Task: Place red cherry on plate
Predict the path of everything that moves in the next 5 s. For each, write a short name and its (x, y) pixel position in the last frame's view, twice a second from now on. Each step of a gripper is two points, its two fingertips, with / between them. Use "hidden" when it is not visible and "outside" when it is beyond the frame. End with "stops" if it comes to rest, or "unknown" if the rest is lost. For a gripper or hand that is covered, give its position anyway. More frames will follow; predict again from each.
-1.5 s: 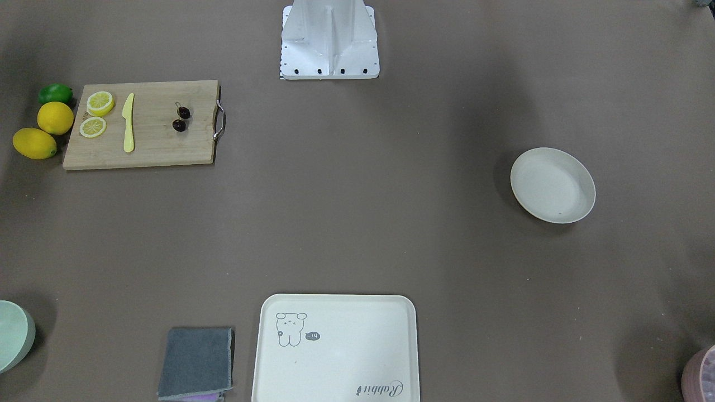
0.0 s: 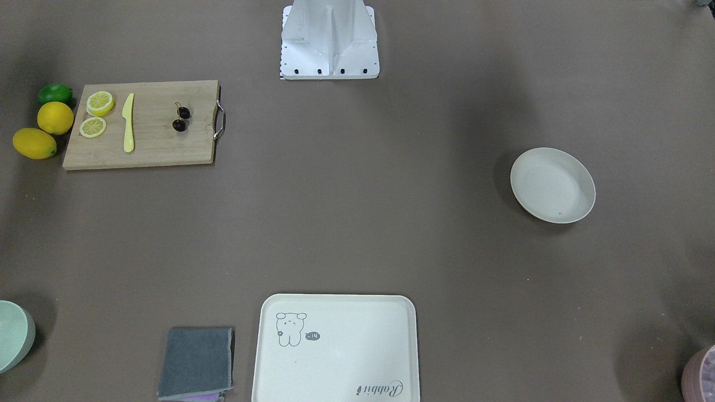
round white plate: (553, 185) (553, 185) (553, 185) (553, 185) (553, 185) (553, 185) (553, 185) (547, 186) (537, 186) (526, 186) (492, 185)
robot's left gripper: outside outside outside outside (696, 170)/(656, 157) (635, 184)/(605, 173) (602, 192)/(580, 186) (591, 192)/(579, 188) (585, 190)/(583, 190) (573, 189)/(572, 189) (537, 191)/(536, 190)
robot's right gripper: outside outside outside outside (46, 159)/(4, 161) (67, 159)/(26, 163) stops

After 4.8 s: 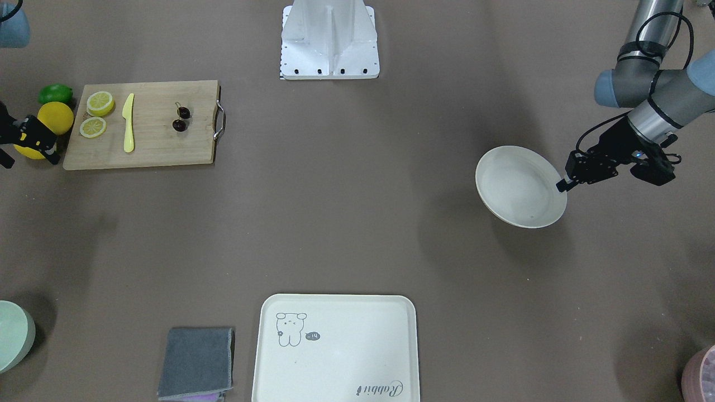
round white plate: (521, 186) (460, 184) (399, 181) (338, 178) (332, 178) stops
robot's left gripper: (559, 190)/(559, 190) (490, 192)/(489, 192) (399, 180)/(398, 180) (378, 178)/(376, 178) (377, 177)/(372, 176) (426, 175)/(394, 171) (540, 160)/(494, 156) (629, 167)/(582, 160) (638, 170)/(592, 164) (636, 172)/(590, 165) (635, 175)/(590, 166)
robot's right gripper: (66, 160)/(26, 164) (67, 160)/(26, 163) (66, 160)/(26, 164) (66, 161)/(26, 164) (67, 160)/(27, 163) (94, 161)/(56, 163) (149, 136)/(114, 136) (180, 115)/(145, 113) (194, 111)/(159, 110) (190, 111)/(174, 111) (192, 110)/(177, 110)

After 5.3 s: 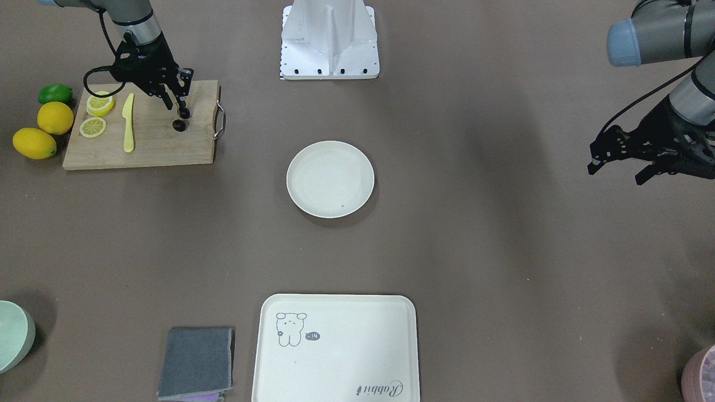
pair of dark red cherries: (181, 118) (208, 119) (236, 120) (264, 124) (294, 144) (325, 164) (344, 178) (345, 182) (346, 186) (352, 190) (352, 190)
robot's left gripper: (635, 180)/(590, 171) (635, 183)/(591, 172) (644, 177)/(601, 168) (710, 166)/(664, 158) outside outside stops
robot's right gripper: (190, 110)/(179, 110) (189, 109)/(188, 109) (221, 111)/(219, 111) (269, 114)/(268, 114) (315, 124)/(314, 124) (344, 158)/(343, 158) (344, 176)/(343, 176) (347, 177)/(335, 174) (336, 170)/(299, 163) (217, 181)/(172, 177) (43, 168)/outside

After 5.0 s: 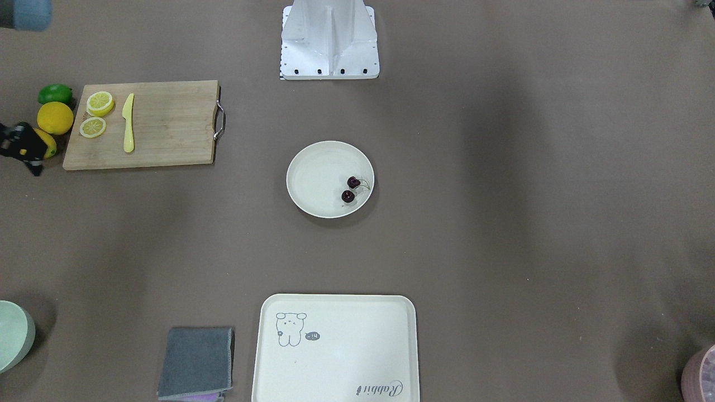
robot's right gripper: (25, 166)/outside outside outside outside outside outside outside outside outside stops

